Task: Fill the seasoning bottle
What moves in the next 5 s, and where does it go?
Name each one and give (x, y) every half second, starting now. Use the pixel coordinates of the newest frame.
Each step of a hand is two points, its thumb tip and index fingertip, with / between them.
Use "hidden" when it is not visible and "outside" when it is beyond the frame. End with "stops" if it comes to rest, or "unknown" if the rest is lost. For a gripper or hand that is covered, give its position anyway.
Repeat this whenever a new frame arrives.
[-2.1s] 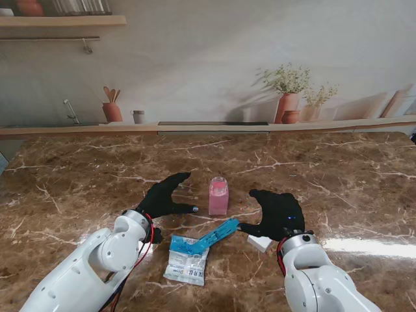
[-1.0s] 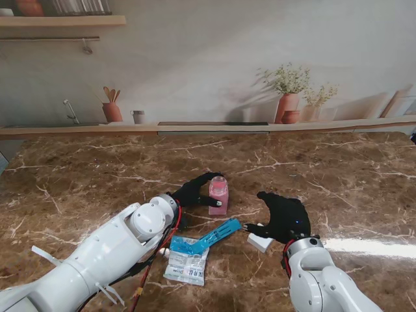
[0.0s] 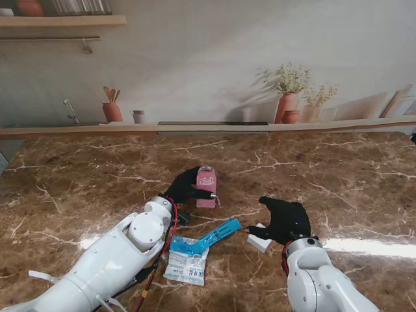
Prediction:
clear bottle of pink seasoning: (206, 187) (204, 191) (202, 192) (199, 190) (194, 192) (194, 189) (201, 191) (207, 198) (207, 201) stops
white square bottle cap: (261, 239) (261, 239) (261, 239) (261, 238) (259, 236) (261, 233) (261, 205) (246, 182) (228, 184) (221, 187) (216, 189)
left black-gloved robot hand: (215, 196)/(204, 168) (213, 199)/(204, 172) (210, 201)/(202, 174) (207, 201)/(199, 174) (203, 201)/(193, 174) (203, 199)/(192, 170) (208, 205)/(203, 171) (211, 214)/(211, 179) (214, 217)/(214, 181) stops
right black-gloved robot hand: (246, 229)/(259, 200) (246, 230)/(258, 201) (246, 233)/(257, 204) (248, 239)/(259, 209) (250, 248)/(263, 219) (256, 245)/(262, 216) (255, 218)/(264, 192) (239, 197)/(247, 166) (223, 200)/(226, 169) (217, 203)/(217, 171) (213, 205)/(211, 172)

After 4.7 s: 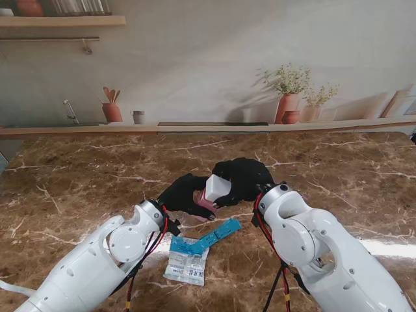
white square bottle cap: (218, 189) (214, 189) (212, 189) (210, 187) (210, 186) (210, 185) stops
right black-gloved robot hand: (214, 204)/(213, 172) (212, 205)/(210, 173) (208, 205)/(209, 172) (202, 201)/(210, 171) (197, 196)/(210, 169) (197, 196)/(209, 168) (198, 194)/(212, 167) (198, 194)/(214, 166) (198, 193)/(215, 167) (199, 186)/(218, 160) (204, 193)/(210, 160)

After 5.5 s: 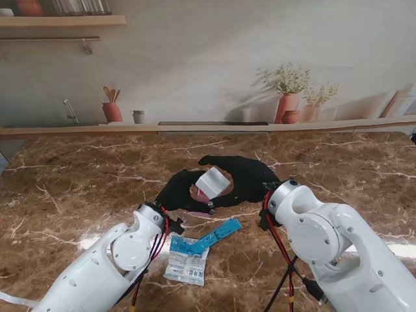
right black-gloved robot hand: (209, 204)/(200, 162) (207, 197)/(204, 164) (207, 197)/(202, 166) (207, 197)/(200, 167) (208, 198)/(198, 170) (207, 198)/(199, 170) (201, 194)/(203, 167) (198, 185)/(205, 154) (222, 194)/(201, 159) (211, 194)/(204, 164) (207, 179)/(212, 153)

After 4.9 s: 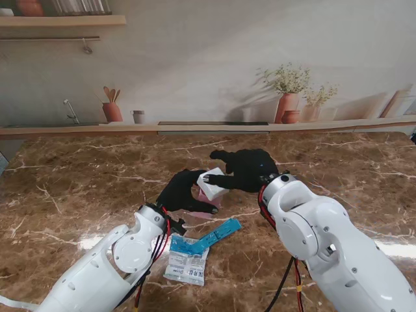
right black-gloved robot hand: (204, 178)/(211, 155) (209, 188)/(210, 160) (210, 195)/(206, 165) (213, 194)/(203, 157) (225, 192)/(200, 169) (210, 186)/(209, 159) (220, 186)/(207, 157) (223, 197)/(201, 166) (205, 202)/(203, 171) (200, 198)/(210, 164) (207, 197)/(207, 158)

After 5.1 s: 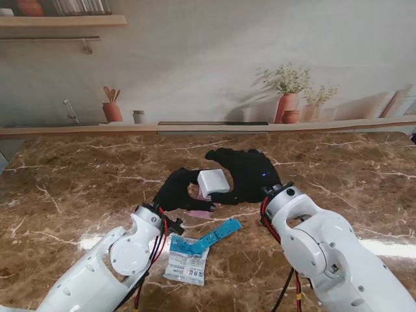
white square bottle cap: (213, 183) (213, 185) (215, 187) (216, 189) (217, 188) (218, 185) (219, 183) (220, 184) (221, 187) stops
left black-gloved robot hand: (214, 208)/(208, 172) (216, 210)/(209, 174) (217, 212)/(212, 175) (217, 212)/(215, 172) (217, 211)/(218, 170) (218, 208)/(221, 167) (218, 205)/(222, 163) (218, 206)/(222, 165) (219, 207)/(223, 168) stops
right black-gloved robot hand: (208, 197)/(206, 157) (207, 206)/(201, 167) (207, 204)/(207, 168) (205, 202)/(213, 169) (201, 193)/(220, 168) (203, 182)/(223, 160) (215, 182)/(220, 151) (228, 194)/(215, 157) (228, 198)/(212, 165) (226, 203)/(208, 168) (228, 203)/(207, 169)

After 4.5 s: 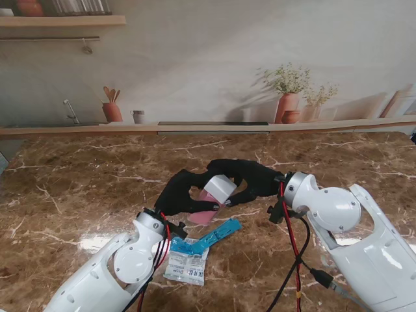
clear bottle of pink seasoning: (209, 205) (209, 205) (209, 206) (210, 205) (210, 203) (210, 202) (211, 202) (210, 201) (207, 199) (197, 191) (187, 184)
white square bottle cap: (220, 189) (220, 188) (221, 188) (220, 187) (220, 185) (220, 185) (219, 184) (218, 183) (214, 180) (202, 171) (190, 165)
left black-gloved robot hand: (218, 207)/(222, 170) (219, 207)/(222, 170) (220, 207)/(224, 171) (221, 206)/(226, 171) (221, 204)/(224, 169) (221, 204)/(223, 168) (221, 204)/(222, 169) (220, 204)/(221, 168) (216, 201)/(216, 162) (206, 190)/(204, 151) (195, 181)/(190, 148)
right black-gloved robot hand: (226, 203)/(208, 168) (228, 203)/(207, 169) (227, 201)/(212, 168) (224, 201)/(215, 167) (222, 199)/(218, 165) (219, 198)/(220, 165) (215, 196)/(220, 166) (209, 191)/(219, 166) (208, 180)/(223, 157) (220, 174)/(235, 146) (231, 183)/(246, 160)

